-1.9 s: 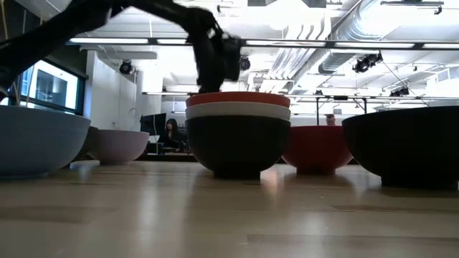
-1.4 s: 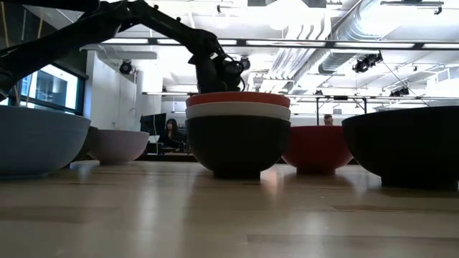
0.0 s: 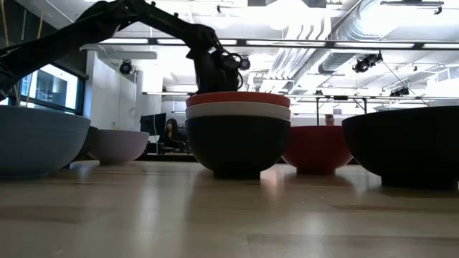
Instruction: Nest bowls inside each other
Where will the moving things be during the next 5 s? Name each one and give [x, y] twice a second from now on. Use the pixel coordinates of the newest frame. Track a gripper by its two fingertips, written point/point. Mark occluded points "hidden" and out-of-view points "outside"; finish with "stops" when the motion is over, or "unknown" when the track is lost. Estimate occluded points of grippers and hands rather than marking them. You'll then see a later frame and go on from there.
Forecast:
white bowl: hidden hidden hidden hidden [211, 145] [213, 122] [216, 90] [220, 63] [217, 37] [215, 19] [225, 33]
robot's left gripper: [213, 126]/[214, 121] [212, 133]/[213, 129] [214, 138]/[215, 134] [213, 144]/[214, 142] [211, 142]/[211, 142] [208, 126]/[208, 126] [216, 97]/[216, 97] [225, 76]/[225, 76] [229, 66]/[229, 66] [223, 31]/[223, 31] [236, 45]/[236, 45]
robot's right gripper: outside outside outside outside outside outside/[266, 1] outside/[268, 6] outside/[277, 5] outside outside/[290, 1] [292, 1]/[294, 4]

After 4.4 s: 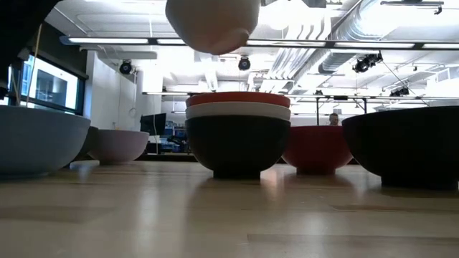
white bowl: [213, 16] [222, 30] [235, 44] [234, 72] [233, 94] [231, 107] [229, 115] [229, 114] [229, 112] stops
robot's left gripper: [222, 32]/[222, 32] [232, 45]/[232, 45] [242, 62]/[242, 62] [246, 83]/[246, 83] [237, 101]/[237, 101] [236, 102]/[234, 98] [243, 90]/[241, 86] [242, 88]/[241, 87] [236, 97]/[236, 97] [241, 75]/[239, 73] [204, 35]/[202, 29]
robot's right gripper: outside [293, 1]/[294, 5] [292, 1]/[294, 4] [296, 3]/[297, 7] [297, 4]/[298, 7] [297, 3]/[298, 7] [297, 3]/[298, 7] [296, 6]/[297, 10] [296, 6]/[297, 10] [300, 9]/[300, 13] [323, 65]/[324, 68]

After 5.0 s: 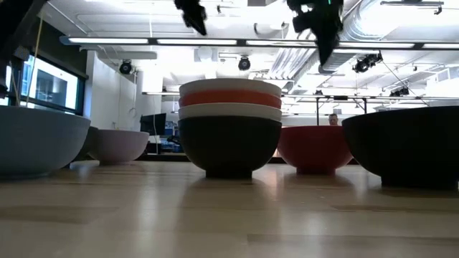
red bowl: [316, 149] [316, 149] [316, 149] [316, 149] [316, 149] [316, 149] [316, 149] [314, 146] [311, 143] [308, 140] [292, 95]
robot's left gripper: [204, 35]/[202, 29] [185, 16]/[184, 10] [175, 34]/[175, 30] [150, 50]/[151, 47] [141, 49]/[142, 45] stops
robot's right gripper: [323, 65]/[324, 68] [313, 94]/[315, 98] [327, 119]/[331, 121] [320, 119]/[325, 122] [322, 123]/[326, 126] [327, 131]/[330, 133] [319, 131]/[322, 133] [317, 136]/[320, 137] [318, 136]/[318, 136] [316, 122]/[316, 122] [306, 80]/[306, 80]

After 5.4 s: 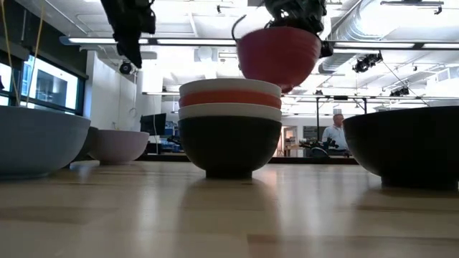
red bowl: [278, 59] [262, 69] [245, 79] [232, 89] [228, 97] stops
robot's left gripper: [140, 68]/[140, 64] [131, 78]/[133, 76] [131, 78]/[133, 75] [133, 77]/[135, 74] [133, 77]/[134, 74] [131, 80]/[132, 78] [125, 99]/[128, 98] [120, 117]/[124, 118] [123, 128]/[124, 128] [123, 128]/[124, 128] [123, 132]/[123, 132]
robot's right gripper: [296, 65]/[296, 65] [261, 63]/[261, 63] [258, 75]/[258, 75] [257, 92]/[257, 92] [249, 89]/[252, 92] [248, 61]/[255, 71] outside/[243, 2] outside outside stops

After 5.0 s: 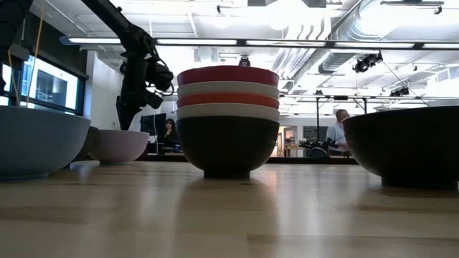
pale pink bowl: [117, 146] [117, 146] [117, 146] [117, 146] [117, 146] [119, 146] [128, 143] [142, 118] [182, 65] [200, 37] [218, 36]
robot's left gripper: [123, 132]/[123, 132] [124, 132]/[125, 132] [123, 132]/[124, 132] [119, 139]/[120, 139] [123, 136]/[124, 136] [125, 136]/[125, 136] [122, 139]/[122, 139] [131, 116]/[131, 116] [176, 72]/[176, 72] [191, 51]/[191, 51] [213, 57]/[213, 57]

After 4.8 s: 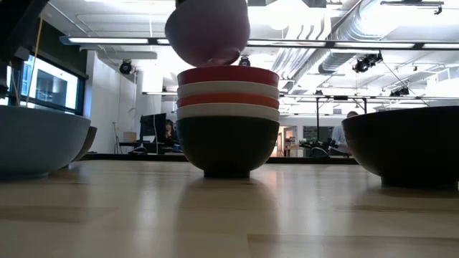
dark gray bowl: [227, 145] [227, 145] [227, 145] [221, 145] [216, 145] stops
white bowl: [228, 133] [228, 133] [228, 133] [221, 133] [216, 133] stops
orange bowl: [228, 123] [228, 123] [228, 123] [222, 122] [217, 122] stops
white bowl: [228, 112] [228, 112] [228, 112] [222, 111] [217, 111] stops
red bowl: [228, 97] [228, 97] [228, 96] [222, 96] [217, 96] stops
pale pink bowl: [208, 30] [233, 44] [233, 45] [224, 60] [217, 75] [216, 83] stops
robot's left gripper: [202, 51]/[202, 51] [226, 65]/[226, 65] [226, 67]/[226, 67] [216, 79]/[216, 79] [212, 85]/[212, 85] [212, 86]/[212, 81] [207, 61]/[206, 50] [174, 11]/[173, 2] [169, 2]/outside [162, 1]/outside outside
robot's right gripper: outside outside outside outside outside outside outside [352, 30]/[352, 44] [366, 78]/[371, 89] [405, 104]/[404, 109] [413, 122]/[413, 125]

